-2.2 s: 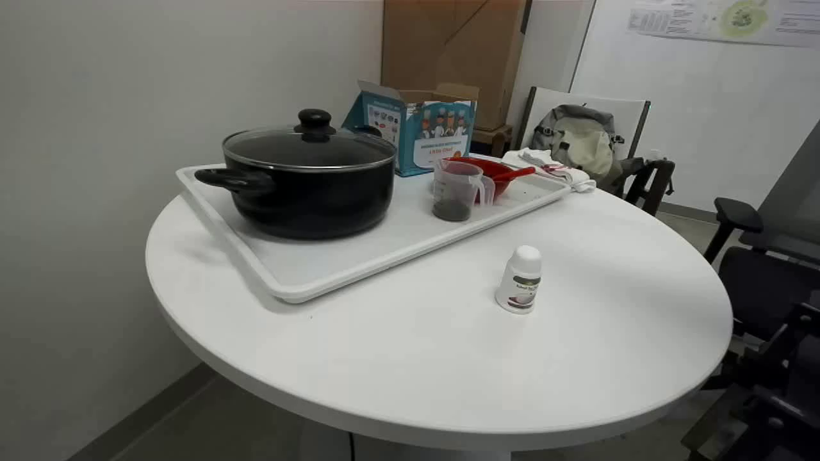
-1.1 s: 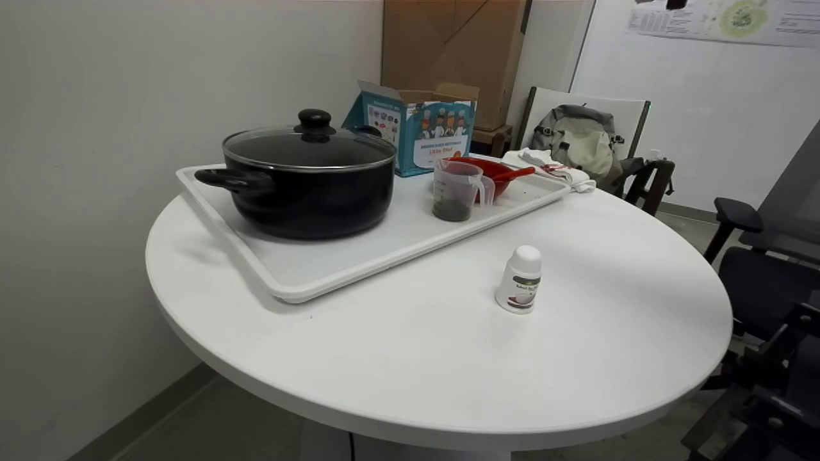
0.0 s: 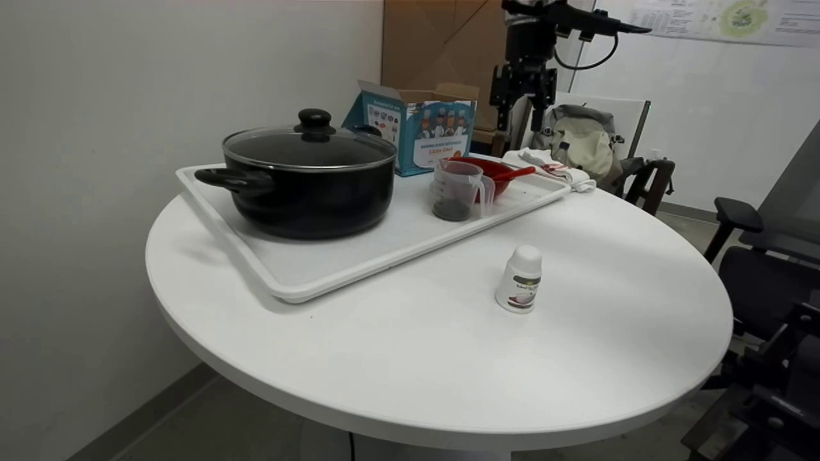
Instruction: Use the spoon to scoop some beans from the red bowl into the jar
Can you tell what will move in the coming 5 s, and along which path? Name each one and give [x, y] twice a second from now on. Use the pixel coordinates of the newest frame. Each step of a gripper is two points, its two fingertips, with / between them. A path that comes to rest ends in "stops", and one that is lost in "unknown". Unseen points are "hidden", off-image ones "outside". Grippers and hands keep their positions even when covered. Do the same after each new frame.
gripper: [535, 133]/[505, 137] [519, 159]/[490, 165] [522, 180]/[493, 187] [527, 184]/[501, 190] [520, 190]/[509, 192] [516, 189]/[514, 189] [523, 185]/[508, 188] [523, 175]/[505, 179] [516, 178]/[510, 180] [522, 174]/[516, 175] [532, 175]/[526, 177]

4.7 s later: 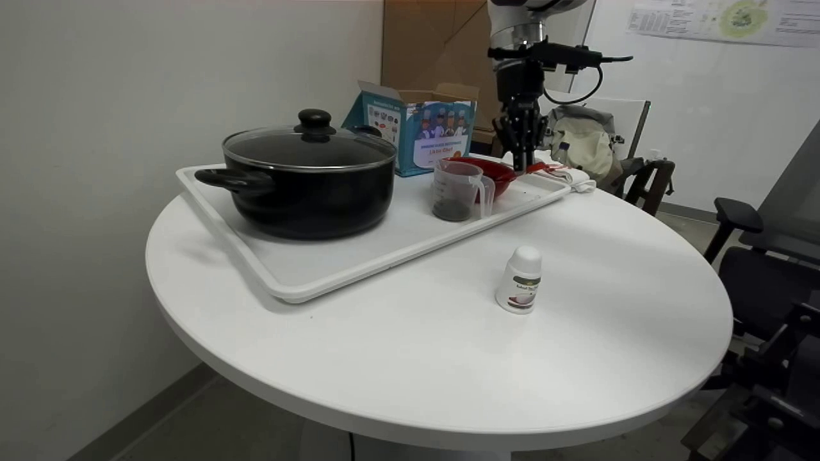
spoon with red handle: [505, 177] [507, 177] [511, 163] [515, 148] [517, 137] [502, 144] [500, 147] [509, 147] [508, 143] [497, 133] [492, 129]
gripper: [528, 174]/[522, 175] [532, 175]/[526, 176] [530, 165]/[525, 167] [538, 140]/[532, 141] [546, 133]/[541, 135] [529, 137]/[525, 139] [529, 139]/[525, 142] [541, 136]/[537, 140] [540, 130]/[536, 134] [522, 114]/[519, 119] [516, 105]/[513, 110]

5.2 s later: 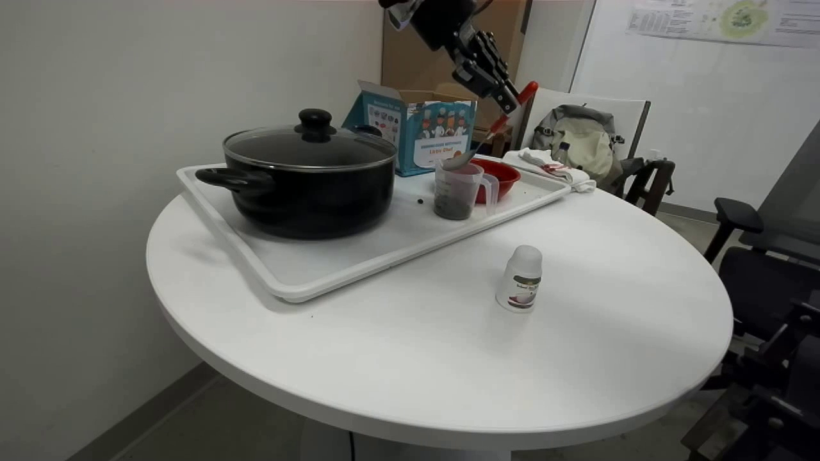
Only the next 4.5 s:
spoon with red handle: [492, 129] [504, 103] [527, 119] [524, 150] [500, 171] [483, 175] stops
red bowl: [484, 179] [484, 179] [484, 179] [484, 179] [481, 178] [468, 176] stops
gripper: [517, 106]/[515, 111] [528, 83]/[524, 88] [566, 104]/[560, 107] [556, 145]/[551, 147] [525, 163]/[520, 165] [504, 172]/[495, 176] [505, 166]/[482, 175] [533, 147]/[505, 153] [551, 126]/[523, 132] [579, 119]/[553, 125]

